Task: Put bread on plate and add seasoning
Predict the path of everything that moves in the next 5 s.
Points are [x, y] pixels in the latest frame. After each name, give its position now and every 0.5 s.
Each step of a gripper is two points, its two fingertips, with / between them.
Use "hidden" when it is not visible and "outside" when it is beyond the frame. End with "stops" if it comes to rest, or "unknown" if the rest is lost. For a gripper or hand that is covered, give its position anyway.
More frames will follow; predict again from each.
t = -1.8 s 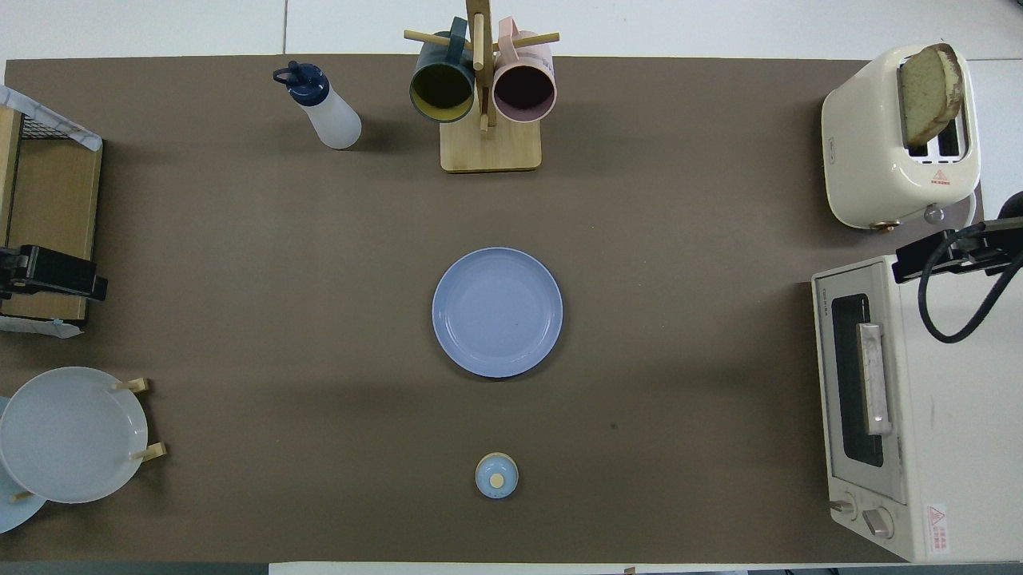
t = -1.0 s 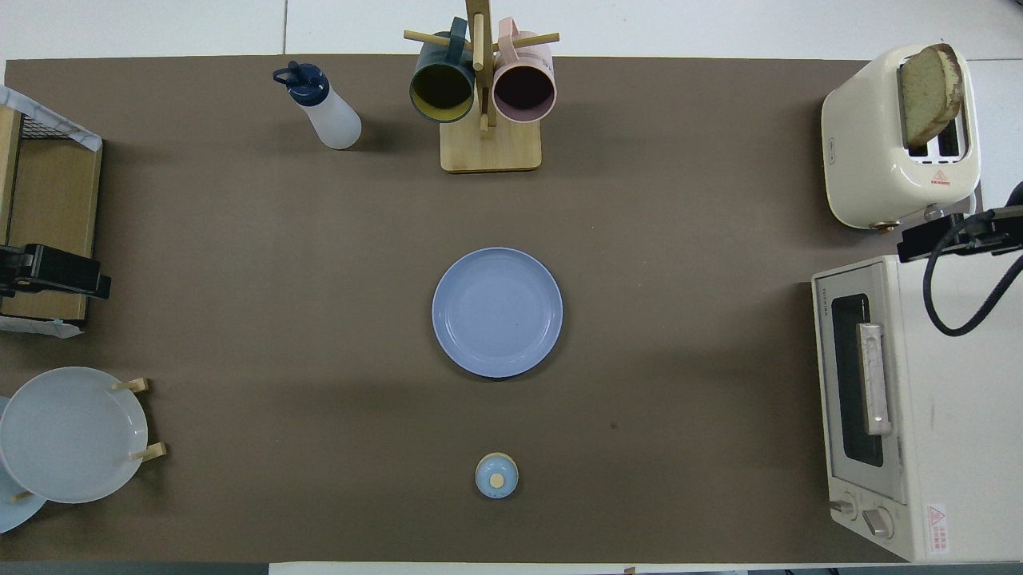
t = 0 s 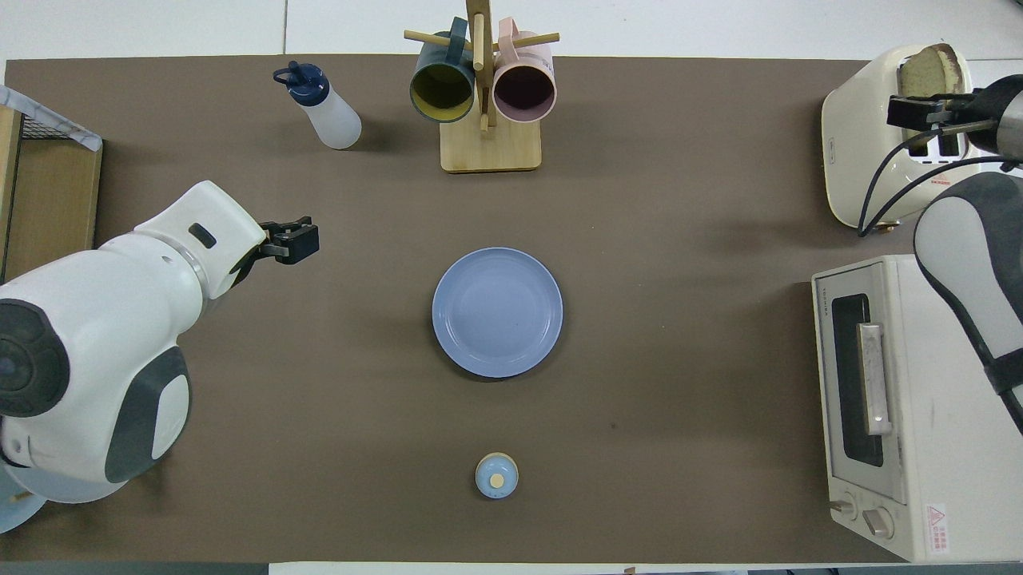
slice of bread: [930, 99] [930, 99] [933, 100] [937, 97] [846, 123] [679, 185] [562, 250] [478, 298] [481, 303] [495, 306] [504, 308]
robot's left gripper: [305, 217]/[233, 213] [367, 198]/[306, 202] [369, 161]/[313, 167] [359, 134]/[303, 142] [356, 117]/[300, 124] [355, 105]/[299, 112] [352, 100]/[296, 108] [351, 96]/[295, 104] [351, 96]/[296, 104] [352, 96]/[296, 104] [342, 97]/[312, 101]
robot's right gripper: [972, 93]/[895, 101] [968, 81]/[901, 88] [946, 90]/[937, 91] [968, 58]/[961, 61] [841, 102]/[835, 106] [646, 190]/[641, 193] [549, 250]/[543, 250] [483, 283]/[478, 282] [493, 294]/[488, 294] [515, 304]/[510, 303] [533, 309]/[518, 307]

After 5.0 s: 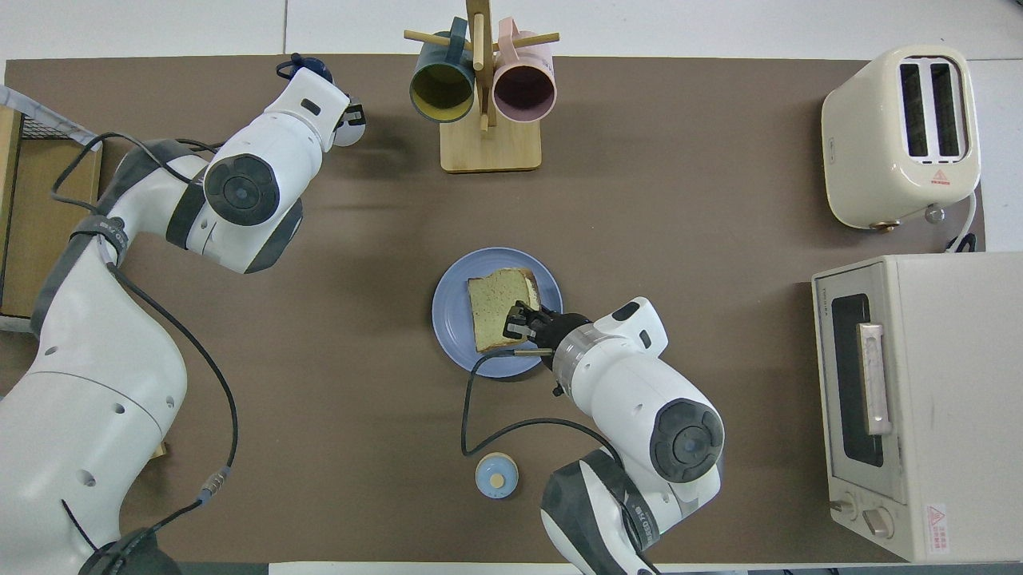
seasoning bottle with blue cap: [328, 102] [302, 91] [316, 132] [379, 223] [379, 275] [341, 309] [353, 337] [362, 345] stops
robot's left gripper: [342, 97]/[312, 101] [312, 81]/[282, 86] [310, 114]/[281, 111] [395, 236]/[368, 225] [404, 300]/[380, 284] [336, 340]/[319, 313] [342, 364]/[332, 334] [352, 370]/[343, 339] stops
robot's right gripper: [532, 309]/[518, 307] [574, 301]/[518, 291] [575, 267]/[506, 260] [530, 302]/[459, 281] [546, 313]/[480, 282] [530, 292]/[473, 246] [496, 294]/[446, 253] [417, 326]/[381, 304] [412, 330]/[380, 313] [404, 345]/[372, 331] [403, 340]/[378, 328]

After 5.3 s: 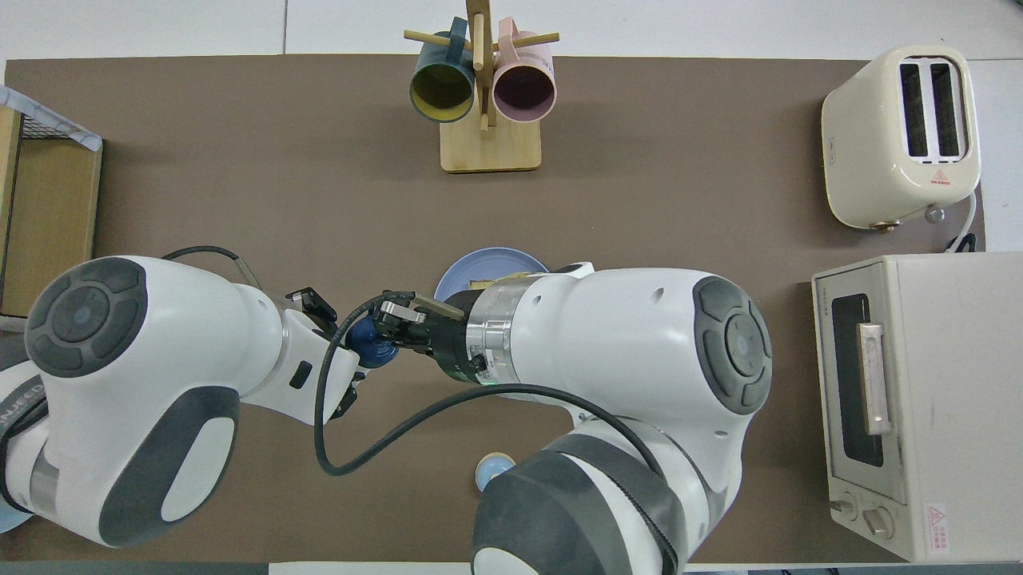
seasoning bottle with blue cap: [366, 347] [366, 343] [366, 340] [371, 342] [372, 350] [363, 347] [347, 338] [393, 333] [400, 336] [398, 331] [404, 319]
robot's left gripper: [354, 372]/[346, 341] [353, 369]/[345, 337] [353, 365]/[345, 334] [354, 369]/[346, 338] [356, 378]/[349, 347] [321, 362]/[313, 331] [307, 347]/[300, 316] [364, 344]/[361, 313] [399, 348]/[397, 318] [384, 346]/[382, 316] [403, 326]/[404, 297]
robot's right gripper: [395, 335]/[385, 330] [399, 327]/[390, 320] [399, 317]/[391, 309] [408, 298]/[402, 290] [423, 291]/[403, 267] [462, 308]/[406, 252] [668, 253]/[598, 230] [852, 222]/[765, 222] [930, 223]/[843, 227] [947, 236]/[860, 242] [943, 245]/[857, 251]

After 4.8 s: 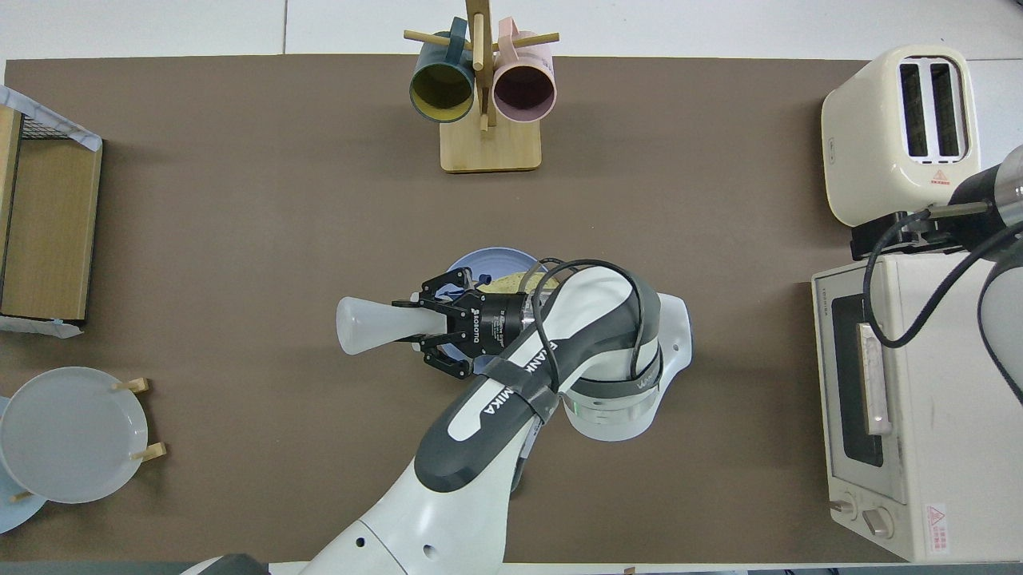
seasoning bottle with blue cap: [396, 324] [412, 313] [424, 314] [423, 308] [429, 305] [415, 285] [411, 284] [428, 305] [286, 160] [284, 131] [298, 126]
robot's left gripper: [394, 333]/[393, 304] [423, 326]/[427, 297] [425, 325]/[432, 298] [400, 308]/[408, 281] [442, 326]/[452, 300] [395, 281]/[401, 254] [424, 307]/[432, 280] [355, 268]/[347, 237] [292, 185]/[265, 163] [290, 125]/[260, 118] [311, 121]/[283, 117]
robot's right gripper: [944, 243]/[858, 249] [943, 252]/[857, 258] [954, 264]/[868, 268] [968, 266]/[882, 268] stops

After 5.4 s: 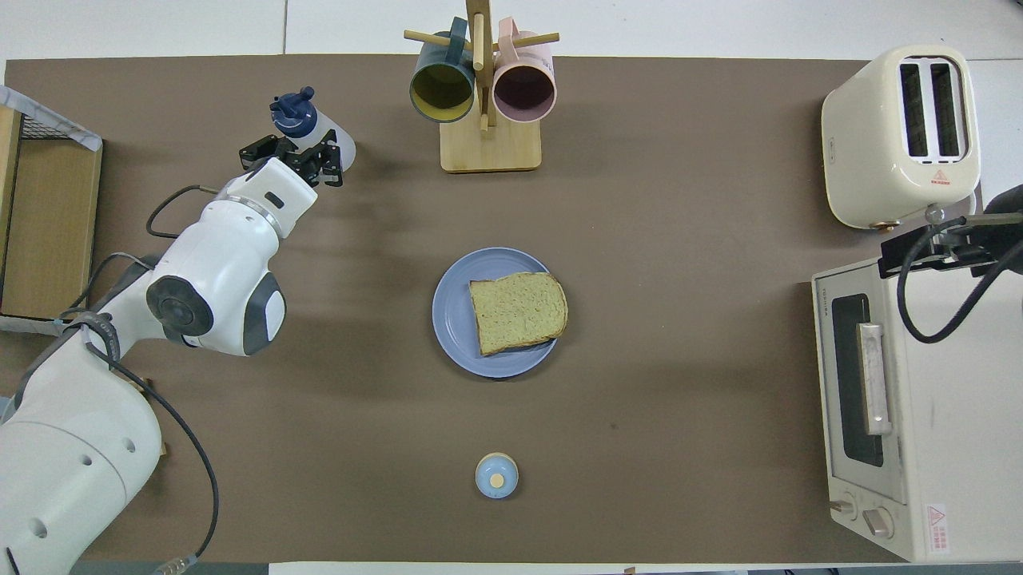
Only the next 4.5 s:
robot's left gripper: [328, 131]/[302, 126] [331, 137]/[310, 132] [341, 143]/[300, 134] [337, 153]/[281, 141] [365, 230]/[306, 214] [338, 230]/[258, 216] [116, 260]/[22, 237] [58, 271]/outside [59, 265]/outside [72, 273]/outside

